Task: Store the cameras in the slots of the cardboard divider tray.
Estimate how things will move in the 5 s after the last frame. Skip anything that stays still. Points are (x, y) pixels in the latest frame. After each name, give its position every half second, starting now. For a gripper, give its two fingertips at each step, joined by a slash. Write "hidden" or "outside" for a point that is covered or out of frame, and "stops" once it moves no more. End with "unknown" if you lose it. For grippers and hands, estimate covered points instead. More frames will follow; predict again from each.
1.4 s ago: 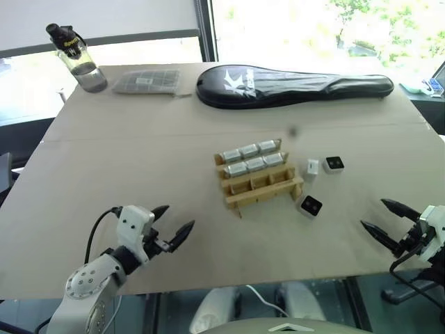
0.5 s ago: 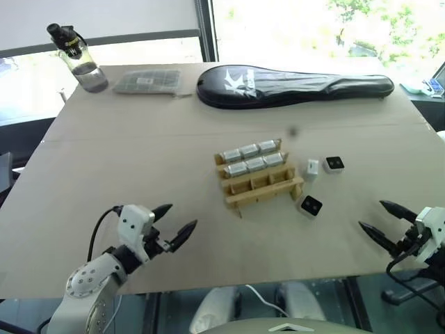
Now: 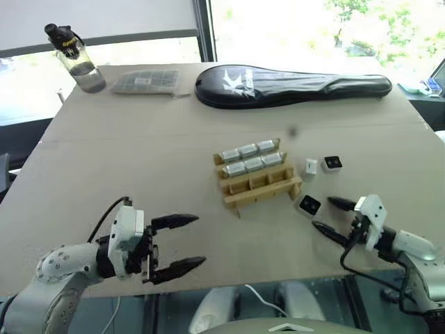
small silver camera with black face: (309, 207) (310, 205) (312, 203) (314, 184) (255, 190) (239, 195) (240, 194) (240, 200) stops
left gripper: (199, 218)/(207, 258) (199, 212)/(207, 251) (199, 205)/(207, 244) (209, 189)/(221, 220) (232, 180)/(246, 203) (243, 186)/(250, 199) (246, 187)/(251, 198) (237, 182)/(248, 196) (234, 186)/(244, 204) (236, 189)/(244, 205) (240, 188)/(246, 199)
right gripper: (327, 198)/(311, 222) (322, 196)/(309, 217) (317, 193)/(306, 212) (314, 171)/(304, 192) (250, 179)/(250, 203) (234, 183)/(236, 208) (236, 183)/(237, 208) (233, 187)/(236, 215) (232, 188)/(235, 216) (231, 188)/(235, 217) (242, 189)/(243, 221)

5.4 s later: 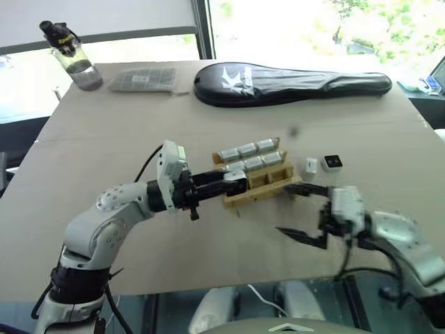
small silver camera with black face: (236, 182) (239, 172) (240, 178) (241, 181) (241, 184) (242, 186) (240, 186) (238, 186) (236, 187) stops
small silver camera with black face: (332, 164) (332, 164) (333, 164) (333, 164) (333, 164) (332, 164) (331, 163) (330, 161) (318, 151) (270, 148) (241, 154)
left gripper: (237, 173)/(245, 184) (240, 164)/(248, 175) (241, 171)/(249, 182) (238, 170)/(247, 185) (234, 168)/(243, 188) (227, 165)/(235, 190) (210, 162)/(214, 192) (201, 166)/(205, 198) (207, 150)/(216, 178) (226, 137)/(237, 159) (238, 144)/(246, 159)
right gripper: (284, 187)/(275, 228) (350, 221)/(343, 257) (356, 217)/(345, 254) (357, 210)/(344, 245) (357, 203)/(342, 234) (360, 189)/(340, 213) (356, 163)/(330, 172) (339, 159)/(319, 163) (324, 143)/(309, 154) (268, 135)/(264, 158) (234, 141)/(238, 167)

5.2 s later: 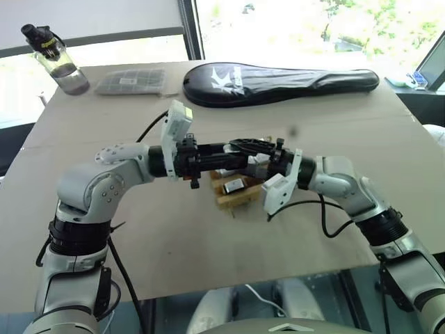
small silver camera with black face: (234, 186) (237, 186) (242, 185) (245, 184) stops
small silver camera with black face: (236, 155) (240, 162) (249, 167) (262, 173) (268, 173) (272, 171) (269, 172) (266, 172) stops
left gripper: (242, 147)/(248, 159) (245, 154)/(252, 166) (251, 161)/(259, 171) (263, 166)/(272, 176) (268, 166)/(277, 176) (272, 165)/(281, 175) (268, 165)/(277, 176) (265, 166)/(274, 177) (266, 166)/(275, 177) (266, 167)/(275, 179) (264, 167)/(275, 182)
right gripper: (229, 142)/(234, 169) (253, 154)/(250, 185) (295, 180)/(282, 216) (322, 216)/(309, 250) (327, 219)/(313, 253) (324, 219)/(309, 252) (323, 219)/(307, 251) (324, 218)/(308, 249) (326, 217)/(309, 246) (337, 216)/(316, 241) (340, 214)/(318, 239)

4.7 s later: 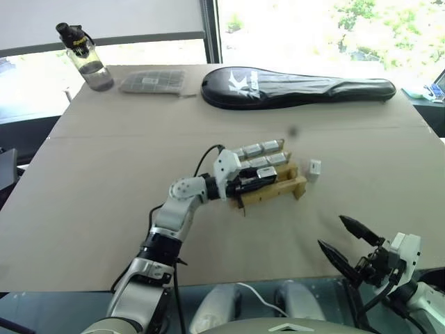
small silver camera with black face: (266, 175) (266, 175) (265, 177) (264, 179) (262, 180) stops
small silver camera: (315, 168) (315, 168) (314, 168) (313, 167) (311, 166) (310, 166) (314, 160) (296, 158) (281, 165) (280, 173) (279, 176)
left gripper: (266, 168)/(275, 179) (263, 167)/(275, 183) (255, 164)/(265, 187) (242, 159)/(248, 190) (215, 151)/(220, 187) (186, 145)/(192, 181) (188, 148)/(194, 184) (195, 150)/(199, 187) (197, 155)/(204, 193) (193, 159)/(203, 197) (192, 160)/(204, 198)
right gripper: (339, 216)/(318, 240) (340, 212)/(318, 238) (341, 198)/(316, 220) (341, 177)/(313, 193) (334, 164)/(305, 173) (320, 163)/(301, 168) (320, 159)/(308, 164) (299, 153)/(293, 164) (281, 158)/(281, 171) (278, 165)/(283, 178) (283, 163)/(294, 185)

